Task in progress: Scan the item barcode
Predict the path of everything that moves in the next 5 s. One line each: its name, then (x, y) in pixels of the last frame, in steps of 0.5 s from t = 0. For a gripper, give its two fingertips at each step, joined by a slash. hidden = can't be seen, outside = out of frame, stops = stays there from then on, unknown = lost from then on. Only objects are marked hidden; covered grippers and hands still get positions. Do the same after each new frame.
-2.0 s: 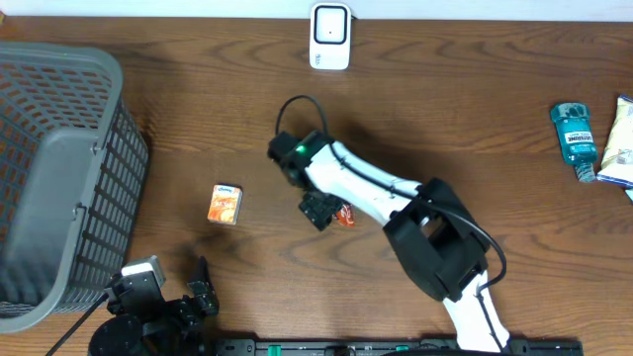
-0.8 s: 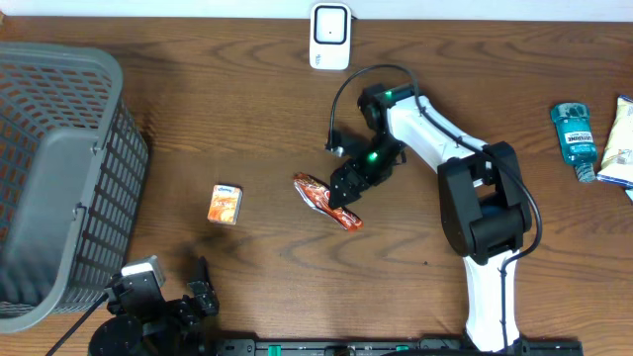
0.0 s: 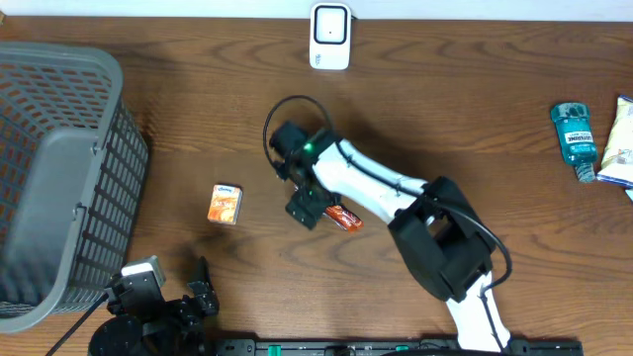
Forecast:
red candy bar: (328, 202) (328, 202) (335, 203) (339, 193) (337, 174) (334, 153) (339, 93) (338, 12) (361, 30) (383, 47) (455, 73)
robot's right gripper: (308, 219)/(337, 187) (326, 219)/(340, 205) (337, 204)/(337, 204) (340, 205)/(340, 205) (326, 185)/(326, 185) (326, 182)/(326, 182) (339, 101)/(339, 101) (335, 33)/(335, 33) (336, 13)/(336, 13) (387, 49)/(387, 49) (528, 80)/(528, 80)

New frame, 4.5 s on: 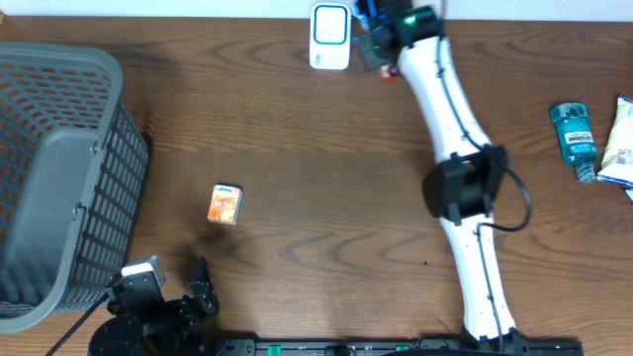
red candy bar: (383, 47) (455, 73) (528, 98) (583, 118) stops
orange tissue pack: (225, 204) (225, 204) (225, 204) (225, 204) (225, 204) (225, 204) (241, 201) (268, 197) (296, 193) (314, 194) hidden
teal mouthwash bottle: (576, 139) (584, 142) (592, 145) (598, 147) stops
white snack bag: (621, 142) (623, 147) (624, 152) stops
robot's right gripper: (387, 49)/(387, 49) (528, 80)/(528, 80) (605, 120)/(605, 120) (578, 91)/(626, 108) (407, 43)/(449, 64) (230, 190)/(264, 185) (223, 206)/(232, 203) (294, 218)/(294, 218) (311, 190)/(311, 190) (312, 192)/(312, 192) (360, 114)/(360, 114)

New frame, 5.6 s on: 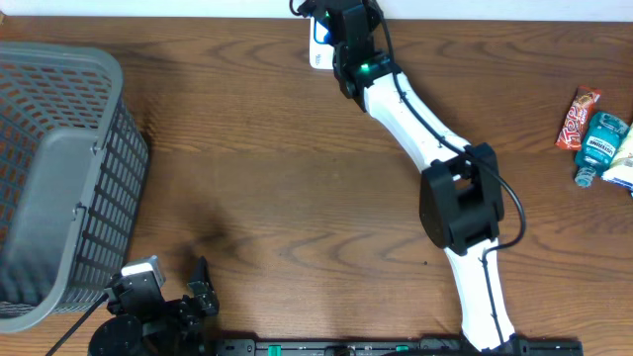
robot's right gripper: outside (346, 9)/(346, 9) (481, 35)/(481, 35) (547, 85)/(599, 78) (575, 0)/outside outside (624, 196)/outside (534, 217)/(624, 217) (484, 195)/(548, 194) (466, 196)/(521, 196) (462, 200)/(515, 201)

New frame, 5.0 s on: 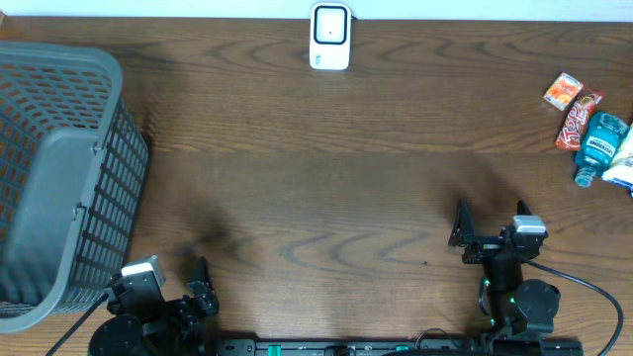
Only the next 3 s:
robot's left gripper: (147, 271)/(202, 260) (147, 271)/(202, 260) (155, 219)/(210, 219) (165, 209)/(216, 206) (159, 203)/(211, 199) stops

